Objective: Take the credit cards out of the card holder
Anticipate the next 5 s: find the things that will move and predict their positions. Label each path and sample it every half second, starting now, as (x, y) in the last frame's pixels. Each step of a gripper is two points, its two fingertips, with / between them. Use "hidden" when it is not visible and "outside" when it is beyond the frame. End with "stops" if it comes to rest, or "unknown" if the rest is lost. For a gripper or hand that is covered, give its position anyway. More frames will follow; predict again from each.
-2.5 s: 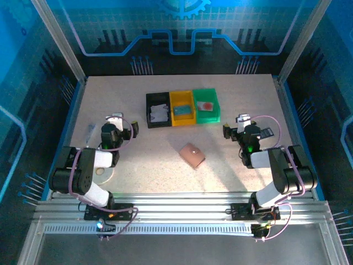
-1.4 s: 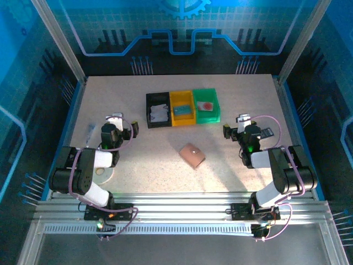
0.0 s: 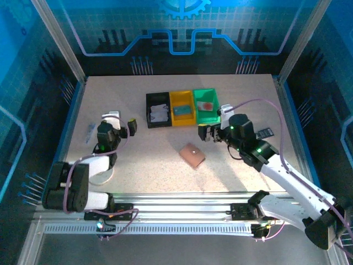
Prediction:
robot's left gripper: (113, 119)/(132, 119) (105, 106)/(122, 100) (125, 122)/(139, 114) (138, 139)/(155, 134) (142, 147)/(159, 143) (144, 148)/(162, 146) (146, 150)/(164, 148) (148, 151)/(165, 150) (148, 152)/(166, 151) (149, 154)/(167, 153) (152, 155)/(170, 155)
robot's right gripper: (201, 125)/(220, 120) (192, 131)/(213, 124) (193, 133)/(214, 128) (191, 142)/(208, 138) (189, 148)/(202, 145) (188, 151)/(200, 148) (190, 154)/(199, 151) (192, 154)/(199, 152) (193, 154)/(198, 153) stops

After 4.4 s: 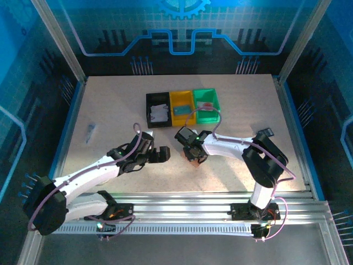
pink leather card holder: (193, 155) (193, 156) (191, 159) (189, 163) stops
robot's left gripper: (149, 153)/(167, 152) (151, 154)/(169, 154) (155, 156)/(173, 157) (160, 158)/(178, 160) (162, 160)/(178, 162) (164, 161)/(178, 162) (164, 161)/(178, 163) (164, 161)/(178, 163) (164, 161)/(178, 162) (164, 161)/(177, 161) (163, 156)/(175, 154)
robot's right gripper: (194, 154)/(197, 153) (196, 154)/(196, 154) (193, 157)/(193, 157) (191, 161)/(191, 161) (189, 162)/(189, 162) (189, 162)/(189, 162) (191, 161)/(191, 161) (190, 161)/(197, 160) (186, 159)/(195, 158) (184, 159)/(192, 159) (182, 161)/(191, 161)

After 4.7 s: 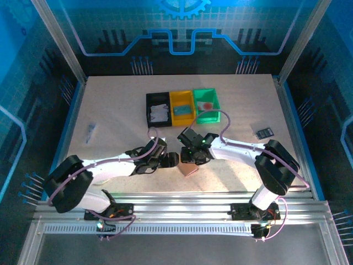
robot's left gripper: (164, 160)/(176, 159) (160, 157)/(173, 155) (157, 158)/(170, 157) (156, 158)/(169, 157) (156, 159)/(169, 158) (158, 161)/(171, 160) (158, 161)/(171, 160) (158, 161)/(171, 160) (161, 163)/(174, 163) (170, 153)/(185, 154) (176, 154)/(193, 158)
robot's right gripper: (185, 159)/(191, 159) (185, 160)/(193, 162) (186, 160)/(193, 162) (186, 161)/(192, 163) (188, 160)/(189, 161) (190, 159)/(191, 159) (191, 158)/(195, 159) (194, 154)/(197, 155) (199, 156)/(201, 157) (202, 153)/(207, 154) (214, 147)/(224, 150)

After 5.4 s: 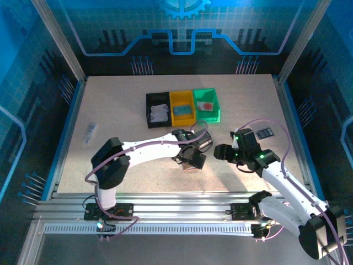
pink leather card holder: (191, 159) (191, 159) (191, 159) (190, 159) (187, 159) (184, 160) (182, 161) (179, 162) (178, 163) stops
robot's left gripper: (180, 156)/(197, 163) (184, 155)/(200, 163) (182, 155)/(197, 163) (184, 156)/(193, 161) (179, 158)/(181, 159) (173, 160)/(174, 160) (177, 161)/(177, 161) (171, 164)/(171, 164) (169, 166)/(169, 166) stops
robot's right gripper: (216, 152)/(227, 154) (221, 150)/(232, 152) (223, 152)/(234, 155) (223, 152)/(234, 155) (221, 152)/(231, 155) (206, 155)/(213, 156) (190, 156)/(195, 158) (187, 157)/(192, 159) (186, 157)/(191, 159) (188, 159)/(193, 160) (187, 160)/(192, 162)

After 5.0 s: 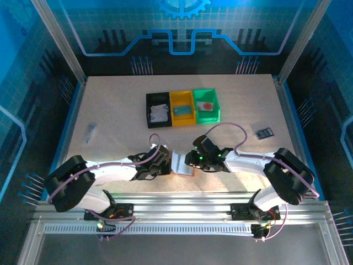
robot's left gripper: (169, 167)/(169, 167) (170, 167)/(170, 167) (171, 167)/(171, 167) (170, 167)/(171, 167) (162, 163)/(173, 161) (157, 167)/(166, 166) (156, 168)/(161, 168) stops
robot's right gripper: (187, 160)/(192, 162) (189, 161)/(194, 162) (183, 161)/(187, 162) (173, 158)/(178, 159) (179, 159)/(184, 159) (182, 155)/(187, 156) (187, 161)/(192, 162) (187, 163)/(193, 164) (185, 163)/(191, 164) (180, 160)/(184, 161) (171, 159)/(175, 159)

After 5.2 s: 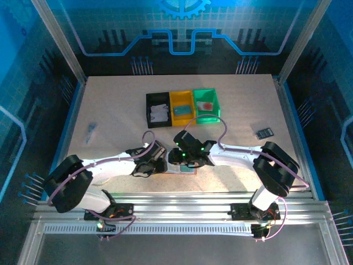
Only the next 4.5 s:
robot's left gripper: (157, 169)/(164, 168) (149, 170)/(159, 169) (155, 167)/(165, 166) (157, 169)/(167, 167) stops
robot's right gripper: (171, 159)/(175, 159) (175, 158)/(180, 158) (179, 160)/(183, 161) stops

